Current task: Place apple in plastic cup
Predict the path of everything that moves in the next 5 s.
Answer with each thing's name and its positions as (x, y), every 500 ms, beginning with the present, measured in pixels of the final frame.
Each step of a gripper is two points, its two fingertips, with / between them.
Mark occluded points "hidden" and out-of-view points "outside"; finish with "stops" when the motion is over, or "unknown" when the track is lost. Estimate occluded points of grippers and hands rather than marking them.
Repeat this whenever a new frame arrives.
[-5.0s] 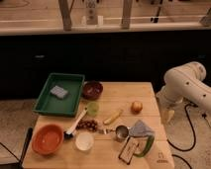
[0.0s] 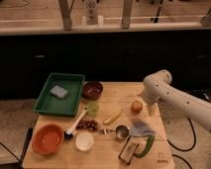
robot's right gripper: (150, 116)/(138, 99) (148, 115)/(136, 99) (148, 116)/(135, 100) (147, 117)/(134, 101) (147, 117)/(133, 102) (146, 118)/(132, 103) (146, 119)/(131, 104) (146, 119)/(131, 105) (146, 120)/(130, 106) (146, 121)/(130, 107) (146, 122)/(130, 109)

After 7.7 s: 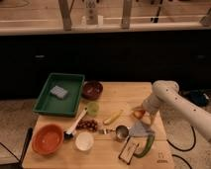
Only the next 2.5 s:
red-yellow apple: (139, 113) (139, 112) (140, 111) (140, 110) stops
robot's right gripper: (150, 125)/(132, 112) (150, 123)/(134, 109) (145, 120)/(134, 111) (140, 115)/(138, 114) (140, 115)/(139, 114) (139, 111)/(138, 110)

